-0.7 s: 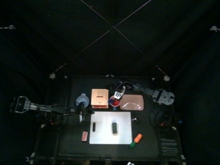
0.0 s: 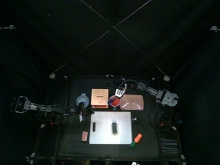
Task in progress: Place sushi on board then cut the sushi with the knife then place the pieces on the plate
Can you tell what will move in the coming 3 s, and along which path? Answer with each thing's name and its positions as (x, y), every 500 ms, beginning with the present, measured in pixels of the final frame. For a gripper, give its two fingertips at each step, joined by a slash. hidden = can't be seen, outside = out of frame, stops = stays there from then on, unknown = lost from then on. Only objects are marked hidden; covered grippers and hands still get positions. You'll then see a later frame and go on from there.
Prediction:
red plastic knife: (117, 100) (120, 97) (123, 100) (121, 110) (119, 116) (118, 118) (115, 119)
left gripper: (95, 112)/(95, 113) (95, 112)/(95, 113) (95, 111)/(95, 112) (97, 110)/(97, 111) (101, 111)/(101, 115) (107, 114)/(106, 122) (108, 115)/(107, 123)
right gripper: (118, 97)/(119, 98) (123, 95)/(124, 96) (128, 99)/(128, 101) (126, 109)/(126, 111) (124, 115)/(124, 116) (122, 117)/(122, 119) (120, 119)/(120, 120)

